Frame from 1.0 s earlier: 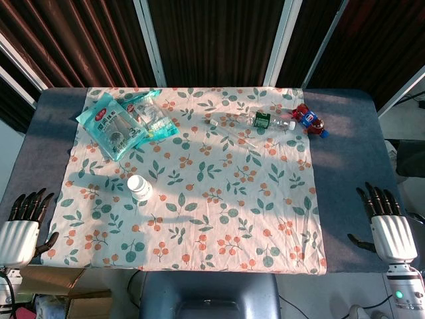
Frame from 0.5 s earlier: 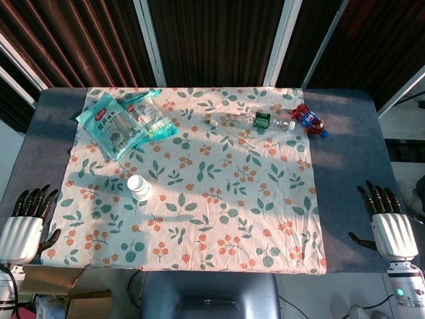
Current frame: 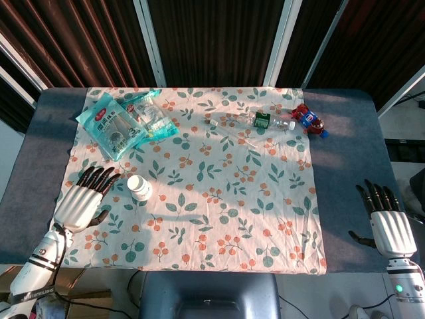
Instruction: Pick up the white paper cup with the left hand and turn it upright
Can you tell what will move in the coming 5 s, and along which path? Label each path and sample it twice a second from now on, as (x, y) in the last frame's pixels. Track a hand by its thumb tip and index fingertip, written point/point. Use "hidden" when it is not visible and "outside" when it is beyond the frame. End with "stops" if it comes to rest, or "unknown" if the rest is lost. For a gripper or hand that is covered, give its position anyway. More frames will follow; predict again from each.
left robot hand: (107, 211)/(120, 175) (136, 200)/(151, 174) (141, 194)/(155, 173) (140, 191)/(154, 172) (139, 190)/(152, 174) (140, 190)/(151, 176) (140, 194)/(148, 175) (136, 197)/(140, 173) (137, 201)/(143, 173) (138, 201)/(153, 174) (140, 201)/(155, 177)
right robot hand: (349, 232)/(357, 185) (354, 232)/(363, 185) (355, 232)/(365, 186) (355, 232)/(365, 186) (356, 232)/(365, 186) (356, 232)/(366, 186) (356, 231)/(365, 185) (355, 231)/(364, 185) (356, 231)/(366, 186) stops

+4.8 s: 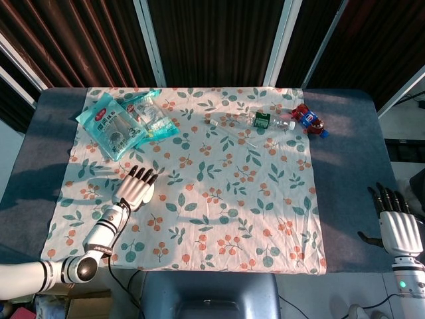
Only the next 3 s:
white paper cup: (140, 191) (141, 190) (150, 181) (117, 167) (118, 177) (114, 179) (114, 179)
left robot hand: (141, 202)/(157, 175) (139, 199)/(151, 179) (147, 190)/(153, 171) (120, 177)/(116, 154) (123, 188)/(116, 162) (115, 183)/(104, 152) (57, 217)/(58, 181)
right robot hand: (358, 232)/(369, 187) (358, 232)/(367, 187) (357, 232)/(366, 187) (353, 233)/(362, 187) (355, 233)/(364, 187) (359, 231)/(369, 185) (371, 240)/(385, 194)

